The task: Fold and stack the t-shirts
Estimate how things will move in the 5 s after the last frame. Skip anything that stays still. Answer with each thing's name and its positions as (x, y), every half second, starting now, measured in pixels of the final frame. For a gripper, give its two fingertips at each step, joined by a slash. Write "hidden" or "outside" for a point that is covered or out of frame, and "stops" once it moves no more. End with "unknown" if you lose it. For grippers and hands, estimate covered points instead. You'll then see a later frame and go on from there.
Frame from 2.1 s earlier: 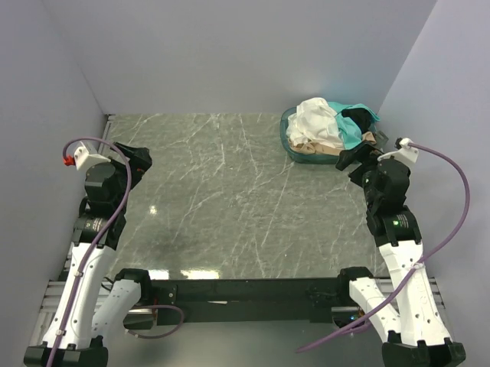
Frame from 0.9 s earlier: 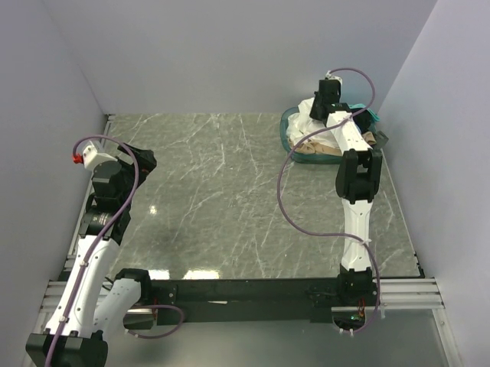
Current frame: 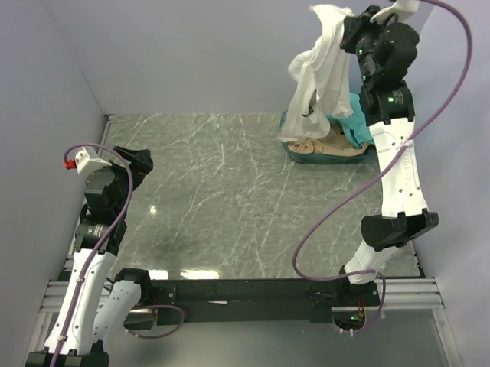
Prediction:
white t-shirt with robot print: (318, 83) (296, 93) (259, 151) (251, 208) (251, 209) (252, 209) (250, 204) (248, 185) (236, 173) (220, 205) (232, 208)
robot's left gripper: (130, 169)/(147, 150) (136, 169)/(152, 152) (160, 186)/(175, 170) (179, 214)/(198, 200) (180, 226)/(197, 214) (191, 217)/(191, 217) (185, 208)/(185, 208) (165, 144)/(165, 144) (88, 127)/(88, 127) (69, 125)/(70, 124) (129, 165)/(147, 146)
robot's right gripper: (347, 17)/(347, 17) (297, 12)/(297, 12) (286, 147)/(288, 147) (304, 171)/(327, 178) (289, 183)/(310, 185) (279, 182)/(297, 180) (283, 186)/(283, 186) (308, 138)/(308, 138) (354, 122)/(354, 122) (376, 115)/(376, 115) (280, 140)/(300, 141)

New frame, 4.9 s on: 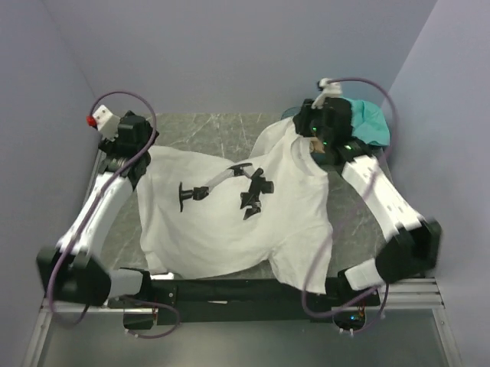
white t-shirt with robot print: (236, 210) (222, 200) (221, 200) (222, 197) (223, 181) stops
robot's left gripper: (127, 148)/(144, 129) (141, 172)/(158, 153) (153, 209)/(169, 190) (159, 186)/(175, 168) (163, 160)/(180, 145) (139, 203)/(152, 180) (135, 229)/(145, 209) (134, 226)/(138, 217) (141, 214)/(141, 214) (138, 210)/(138, 210) (138, 209)/(138, 209)
robot's right gripper: (293, 118)/(300, 118) (280, 138)/(303, 139) (270, 199)/(291, 199) (268, 197)/(288, 199) (267, 180)/(286, 183) (284, 169)/(306, 175) (298, 173)/(319, 182) (300, 173)/(322, 183) (289, 188)/(312, 193) (270, 238)/(291, 235) (275, 247)/(289, 245)

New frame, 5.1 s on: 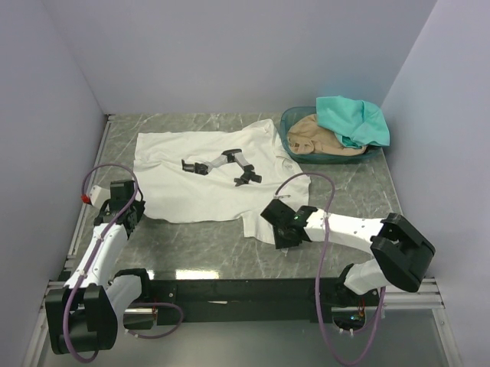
white t-shirt with robot print: (224, 180) (222, 170) (220, 153) (219, 141) (226, 187) (226, 219) (226, 220) (224, 214) (220, 213) (216, 207) (217, 211)
robot's left gripper: (138, 209)/(138, 209) (138, 205)/(138, 205) (116, 145)/(116, 145) (69, 104)/(69, 104) (18, 108)/(18, 108) (107, 114)/(107, 114) (150, 153)/(150, 153) (148, 145)/(148, 145) (132, 149)/(132, 149) (136, 141)/(136, 141) (141, 161)/(141, 161)
robot's right gripper: (279, 246)/(285, 245) (284, 231)/(284, 231) (299, 136)/(299, 136) (364, 86)/(364, 86) (449, 103)/(449, 103) (315, 87)/(315, 87) (262, 132)/(262, 132) (263, 129)/(263, 129) (257, 125)/(257, 125) (254, 119)/(254, 119) (262, 146)/(262, 146)

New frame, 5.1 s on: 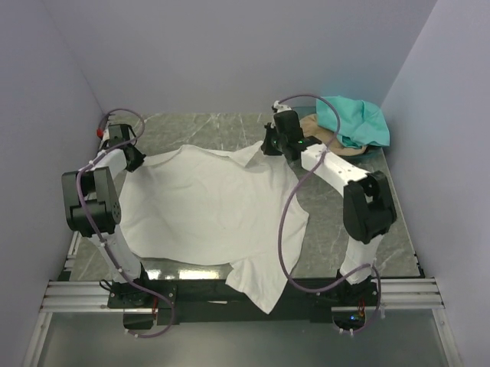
white t-shirt with robot print: (217, 211) (215, 219) (214, 221) (214, 222) (214, 222) (214, 221) (214, 214) (212, 207) stops
robot's left gripper: (141, 164)/(141, 164) (131, 172)/(131, 172) (125, 171)/(125, 171) (120, 181)/(123, 176) (115, 178)/(130, 157) (132, 183)/(147, 164) (127, 180)/(141, 161) (124, 177)/(138, 159) (122, 206)/(134, 183) (117, 244)/(120, 218) (118, 257)/(118, 237)
robot's right gripper: (262, 148)/(262, 148) (266, 178)/(266, 178) (269, 183)/(269, 183) (265, 220)/(268, 220) (252, 205)/(274, 204) (255, 194)/(276, 195) (256, 177)/(276, 179) (255, 168)/(274, 168) (240, 168)/(261, 167) (247, 184)/(267, 184) (246, 183)/(267, 183)

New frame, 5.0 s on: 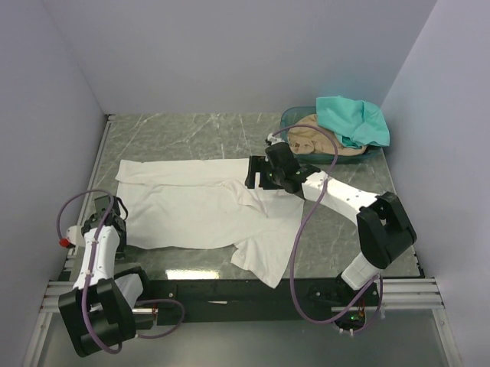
white t-shirt with robot print: (212, 207) (212, 207) (212, 207) (212, 207) (212, 206) (210, 197) (209, 192) (208, 189) stops
robot's left gripper: (118, 257)/(118, 237) (118, 244)/(118, 244) (117, 238)/(117, 238) (119, 239)/(119, 239) (120, 238)/(120, 238) (121, 220)/(121, 220) (123, 202)/(123, 202) (122, 192)/(122, 192) (115, 191)/(123, 167) (131, 190)/(142, 167) (131, 198)/(143, 174)
robot's right gripper: (246, 183)/(267, 183) (258, 197)/(279, 197) (250, 264)/(269, 251) (256, 279)/(270, 267) (270, 257)/(270, 257) (270, 213)/(270, 213) (272, 188)/(272, 188) (273, 179)/(273, 179) (262, 162)/(279, 153) (249, 191)/(268, 186) (229, 187)/(247, 185)

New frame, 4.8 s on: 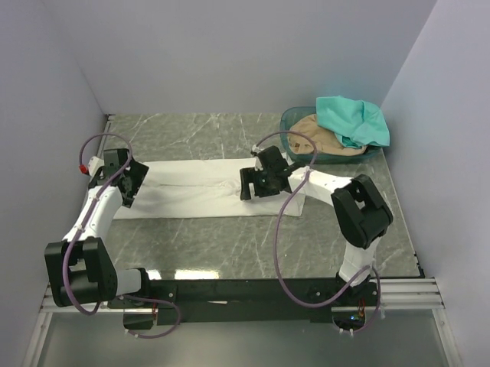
white t-shirt with robot print: (208, 188) (208, 188) (208, 188) (206, 189) (216, 189) (237, 205) (241, 209) (241, 209) (238, 198) stops
robot's left gripper: (133, 197)/(144, 174) (130, 193)/(141, 170) (146, 179)/(160, 158) (154, 194)/(168, 175) (189, 217)/(205, 199) (238, 243)/(258, 228) (230, 245)/(252, 232) (195, 228)/(215, 213) (195, 239)/(217, 227) (193, 261)/(213, 249) (199, 270)/(207, 264)
robot's right gripper: (241, 198)/(260, 195) (219, 163)/(237, 162) (243, 182)/(264, 183) (235, 177)/(255, 179) (221, 148)/(238, 151) (221, 140)/(238, 145) (233, 133)/(253, 135) (243, 179)/(265, 178) (229, 161)/(250, 161) (231, 154)/(253, 152) (240, 186)/(262, 184)

